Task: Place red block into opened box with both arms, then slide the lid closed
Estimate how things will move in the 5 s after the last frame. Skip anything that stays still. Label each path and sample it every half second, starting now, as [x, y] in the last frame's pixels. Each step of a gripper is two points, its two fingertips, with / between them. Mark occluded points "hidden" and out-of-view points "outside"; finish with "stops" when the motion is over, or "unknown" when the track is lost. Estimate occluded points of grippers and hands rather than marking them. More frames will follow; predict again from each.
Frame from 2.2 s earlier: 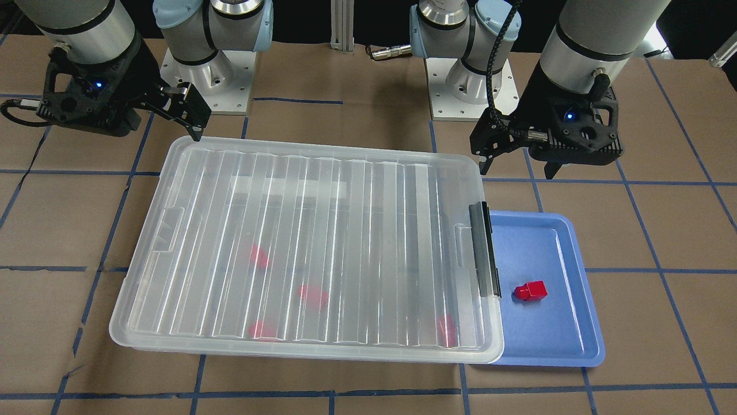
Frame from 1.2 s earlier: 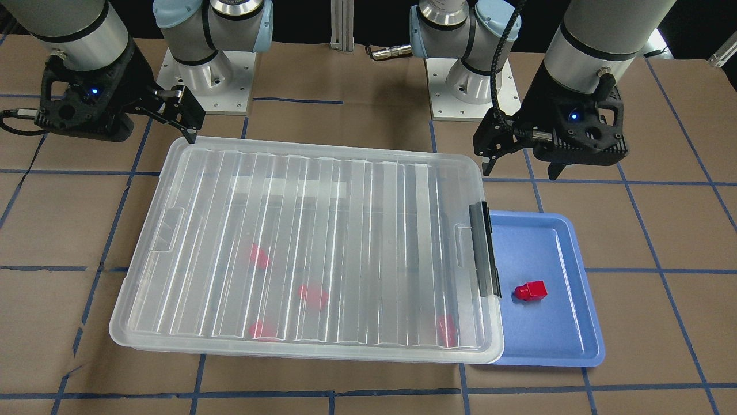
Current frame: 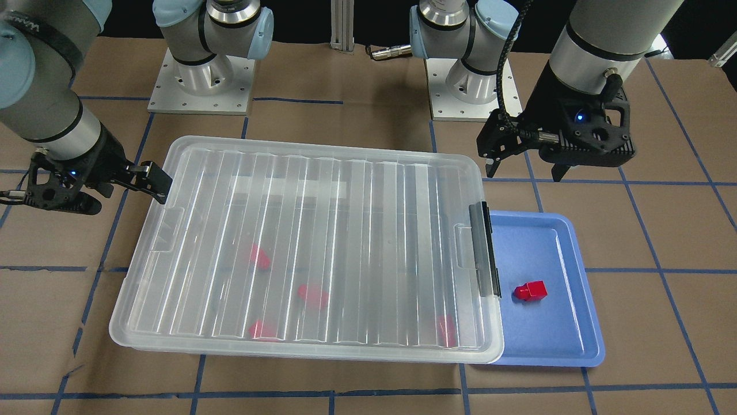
clear plastic lid: [314, 246] [314, 246] [310, 245] [303, 244] [286, 243] [270, 242] [249, 241] [228, 240] [211, 239] stops
robot's left gripper: [550, 177]/[490, 173] [550, 177]/[490, 173] [549, 176]/[489, 171] [547, 176]/[488, 171] [560, 179]/[500, 169] [572, 194]/[517, 168] [586, 224]/[547, 185] [571, 265]/[546, 224] [548, 287]/[535, 246] [545, 299]/[534, 259] [540, 305]/[530, 268]
robot's right gripper: [163, 199]/[113, 193] [166, 209]/[115, 208] [162, 209]/[112, 208] [157, 208]/[107, 206] [139, 208]/[89, 207] [120, 206]/[69, 205] [99, 203]/[48, 201] [79, 201]/[28, 198] [62, 199]/[10, 196] [51, 195]/outside [45, 181]/outside

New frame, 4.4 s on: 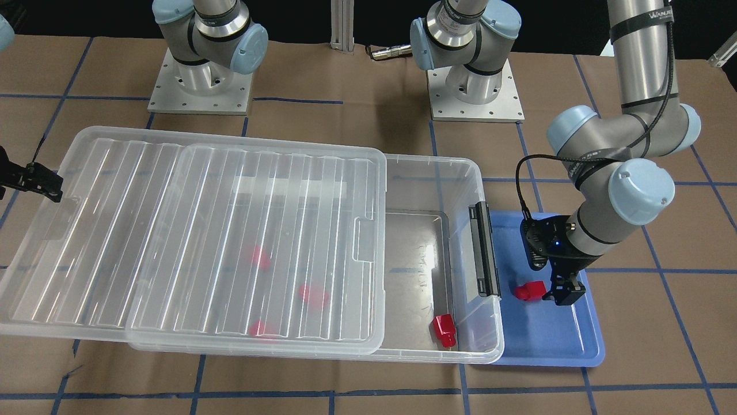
red block: [530, 290] [531, 291] [533, 291] [539, 280] [526, 247] [439, 235] [425, 248] [417, 262] [415, 268] stops
robot's left gripper: [545, 297]/[534, 257] [540, 304]/[530, 266] [538, 299]/[533, 279] [554, 290]/[549, 274] [542, 254]/[536, 237] [449, 242]/[446, 225] [427, 259]/[425, 243] [424, 269]/[422, 254] [423, 272]/[421, 257] [423, 280]/[419, 256] [434, 267]/[427, 229]
robot's right gripper: [54, 197]/[1, 193] [41, 184]/outside [87, 163]/[26, 154] [155, 147]/[97, 136] [190, 139]/[130, 131] [197, 138]/[137, 131] [193, 140]/[133, 133] stops

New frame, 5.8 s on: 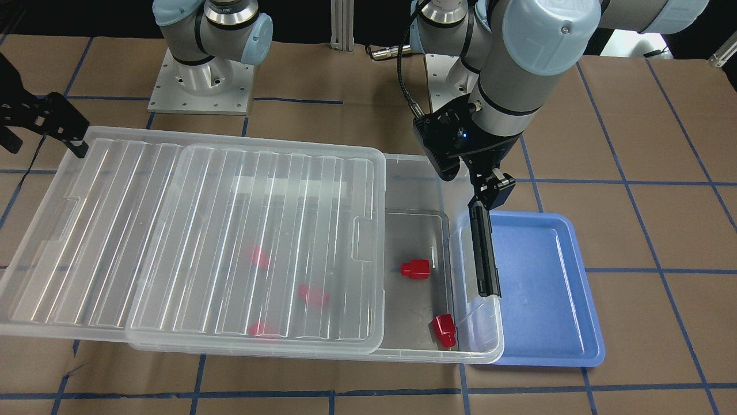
clear plastic lid: [207, 239] [207, 239] [207, 239] [209, 239] [211, 239] [214, 240] [224, 240] [235, 241] [246, 241] [257, 242] [269, 242]
robot's left gripper: [470, 203]/[444, 160] [494, 183]/[443, 159] [513, 171]/[455, 163] [533, 167]/[474, 162] [535, 165]/[477, 160] stops
robot's right gripper: [84, 154]/[22, 149] [23, 177]/outside [12, 188]/outside [26, 185]/outside [39, 185]/outside [51, 188]/[2, 183] [62, 188]/[13, 185] [73, 189]/[24, 188] [85, 191]/[35, 191] [96, 190]/[48, 190] [108, 190]/[60, 191]

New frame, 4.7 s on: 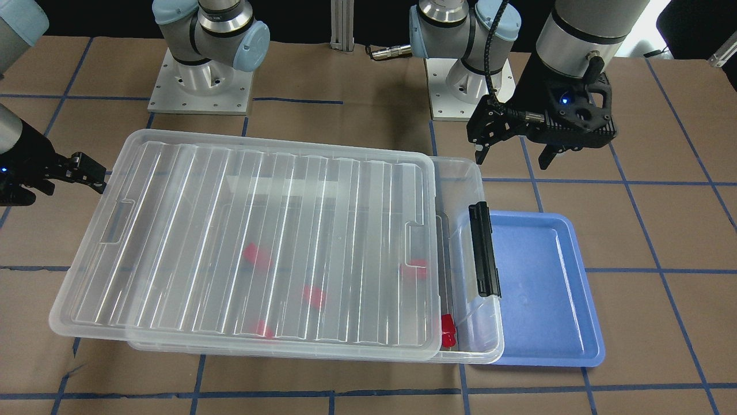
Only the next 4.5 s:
clear plastic lid: [263, 242] [274, 242] [286, 243] [298, 243] [306, 243] stops
robot's right gripper: [102, 189]/[54, 190] [115, 191]/[68, 193] [129, 190]/[81, 192] [141, 189]/[93, 193] [149, 190]/[102, 195] [135, 186]/[84, 191] [136, 171]/[78, 173] [189, 158]/[128, 156] [209, 149]/[149, 148] [201, 149]/[141, 146]

